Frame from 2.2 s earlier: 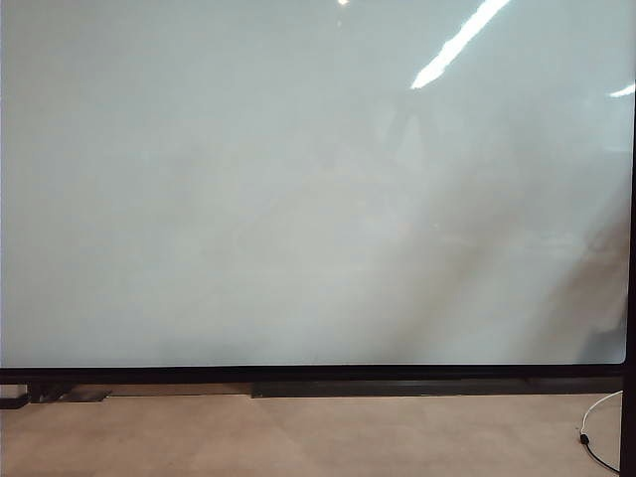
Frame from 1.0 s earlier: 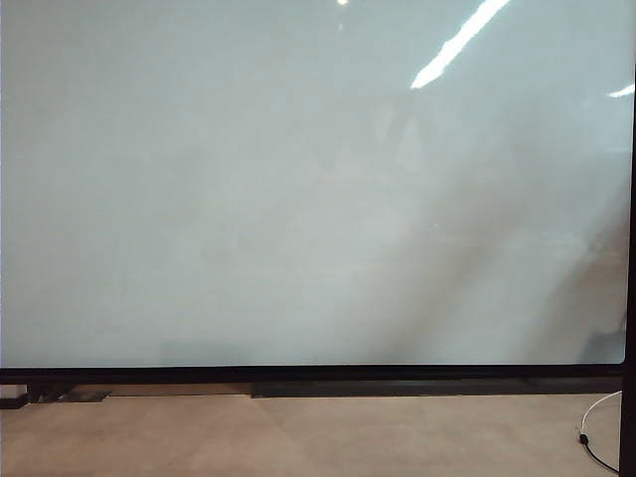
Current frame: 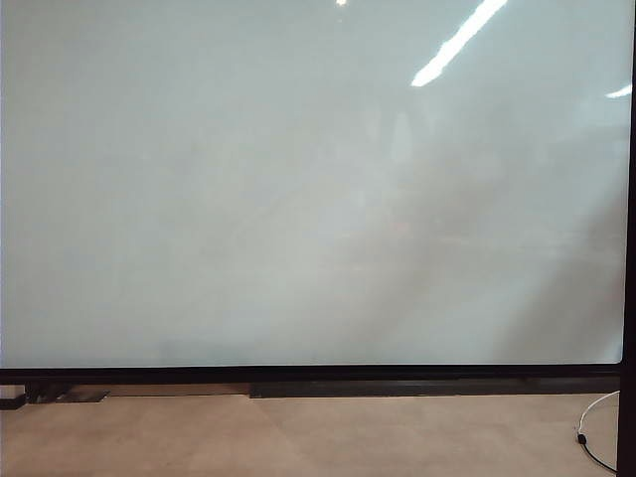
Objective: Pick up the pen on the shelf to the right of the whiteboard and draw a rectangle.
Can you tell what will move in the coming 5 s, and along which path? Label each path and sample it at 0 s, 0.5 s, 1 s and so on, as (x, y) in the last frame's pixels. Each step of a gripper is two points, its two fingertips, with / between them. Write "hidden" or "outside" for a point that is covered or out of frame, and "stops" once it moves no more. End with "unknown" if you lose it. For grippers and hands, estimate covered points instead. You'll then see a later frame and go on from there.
black and white marker pen: hidden hidden (547, 7) (393, 33) (322, 57) (318, 76) (295, 88) hidden hidden hidden hidden
robot's right gripper: outside outside outside (364, 38)/(371, 38) (329, 35)/(335, 34) (332, 65)/(336, 60) (293, 84)/(296, 76) (259, 105)/(261, 97) (263, 115)/(265, 107) (264, 105)/(266, 97) (275, 116)/(277, 109)

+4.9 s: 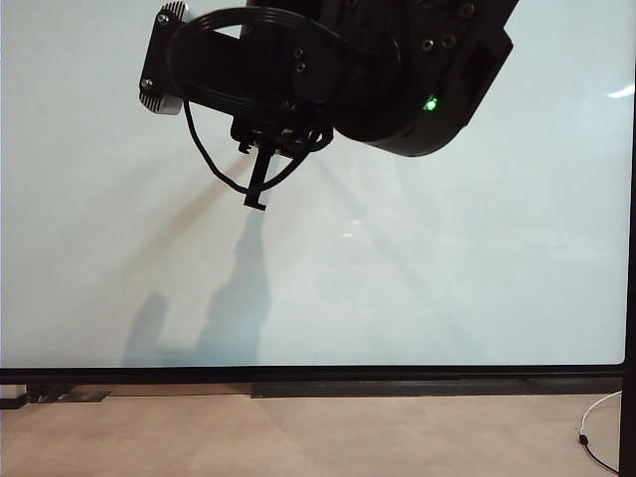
robot's right gripper: (273, 115)/(275, 107) (275, 122)/(278, 114) (271, 148)/(274, 141) (269, 170)/(272, 163) (269, 197)/(272, 190) (269, 199)/(271, 192) (332, 123)/(335, 114) (315, 62)/(322, 62) (321, 88)/(327, 88) (325, 92)/(331, 92) (315, 100)/(321, 100)

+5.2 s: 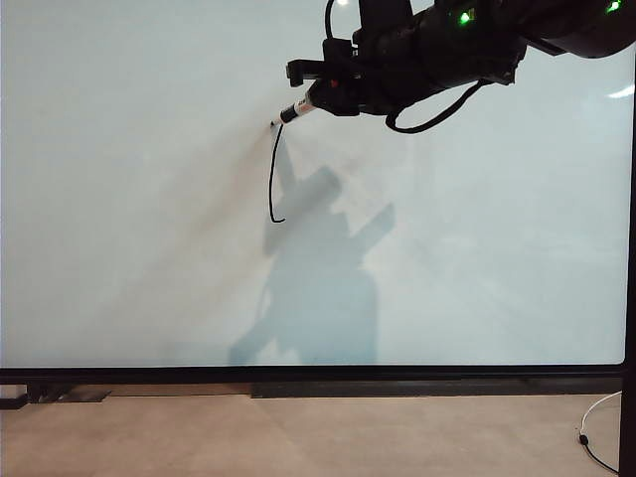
black and white marker pen: (304, 105) (328, 104) (353, 108) (383, 107) (408, 104) (352, 117) (311, 173) (307, 195) (303, 205) (305, 206) (310, 209)
robot's right gripper: (317, 101)/(323, 101) (338, 98)/(344, 97) (366, 100)/(372, 100) (403, 100)/(409, 100) (423, 96)/(429, 95) (341, 131)/(348, 130) (314, 173)/(320, 174) (314, 189)/(320, 190) (309, 200)/(315, 201) (314, 200)/(320, 201) (323, 203)/(329, 204)

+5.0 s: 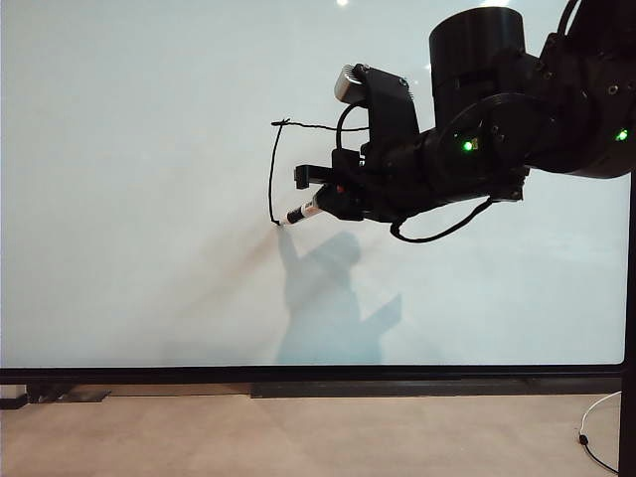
black and white marker pen: (310, 209) (332, 213) (358, 210) (395, 208) (407, 193) (383, 148) (400, 120) hidden hidden hidden hidden
robot's right gripper: (323, 203)/(329, 203) (345, 207)/(351, 207) (370, 201)/(376, 202) (406, 200)/(412, 201) (432, 196)/(438, 197) (389, 115)/(395, 113) (404, 111)/(408, 106) (395, 121)/(399, 114) (386, 123)/(389, 115) (392, 133)/(395, 125) (403, 144)/(406, 137)

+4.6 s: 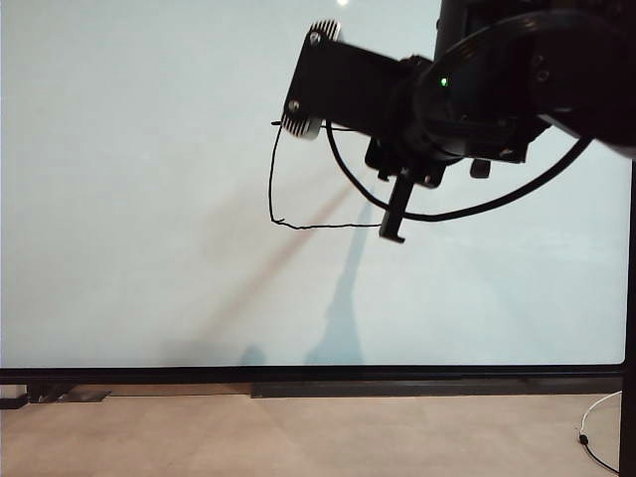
black and white marker pen: hidden hidden (418, 171) (411, 179) (409, 183) (405, 183) (404, 169) (410, 136) (409, 99) (409, 88) (411, 78)
robot's right gripper: (388, 143)/(391, 135) (403, 145)/(406, 139) (417, 156)/(419, 151) (405, 183)/(407, 179) (405, 175)/(407, 171) (404, 175)/(406, 171) (403, 165)/(406, 160) (410, 123)/(413, 118) (409, 88)/(412, 83) (410, 74)/(413, 69) (410, 65)/(413, 60)

